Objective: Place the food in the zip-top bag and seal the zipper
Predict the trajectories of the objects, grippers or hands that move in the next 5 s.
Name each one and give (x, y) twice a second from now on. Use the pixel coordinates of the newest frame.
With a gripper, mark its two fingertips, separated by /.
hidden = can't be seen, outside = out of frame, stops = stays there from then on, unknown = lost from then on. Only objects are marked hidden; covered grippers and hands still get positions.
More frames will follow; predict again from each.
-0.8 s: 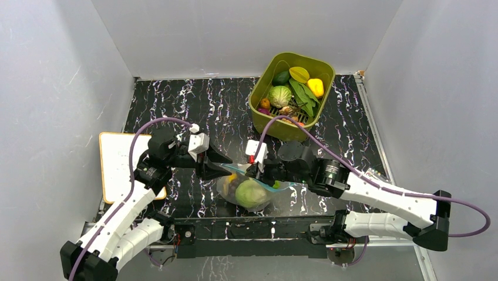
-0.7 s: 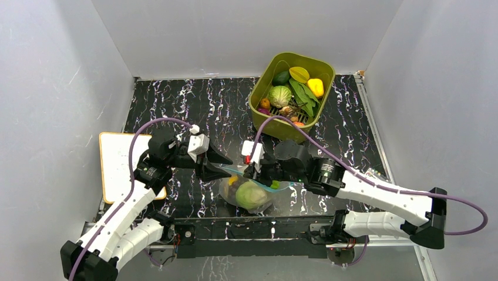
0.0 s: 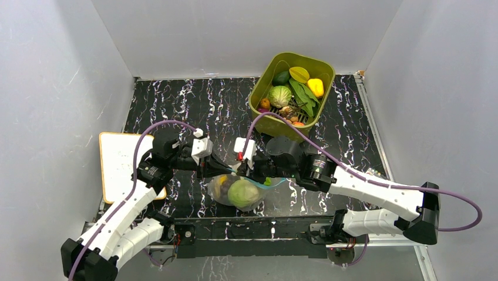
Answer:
clear zip-top bag with food: (241, 190) (246, 184) (246, 183) (245, 182) (244, 181) (242, 178) (241, 175) (241, 170) (241, 167) (238, 167) (232, 161)
robot's left gripper: (232, 171)/(232, 171) (231, 165)/(231, 165) (230, 163)/(230, 163) (227, 163)/(227, 163) (225, 159)/(225, 159) (221, 155)/(221, 155) (215, 149)/(215, 149) (211, 146)/(211, 146) (211, 145)/(211, 145) (209, 148)/(209, 148) (197, 140)/(197, 140)
robot's right gripper: (236, 173)/(236, 172) (242, 168)/(242, 167) (248, 168)/(248, 168) (251, 170)/(251, 169) (254, 171)/(254, 170) (259, 170)/(259, 170) (263, 168)/(263, 168) (273, 165)/(274, 165) (276, 161)/(276, 161) (267, 158)/(268, 157) (256, 157)/(271, 143)

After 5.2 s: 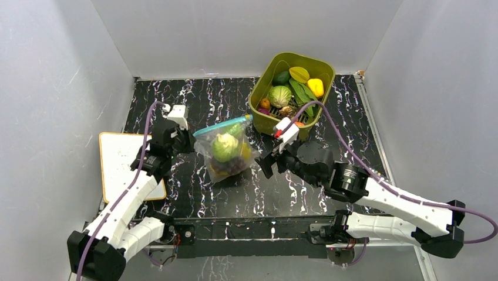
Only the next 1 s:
clear zip-top bag with food: (226, 148) (208, 137) (208, 137)
robot's left gripper: (194, 138)/(194, 138) (182, 131)/(183, 131) (174, 126)/(195, 122)

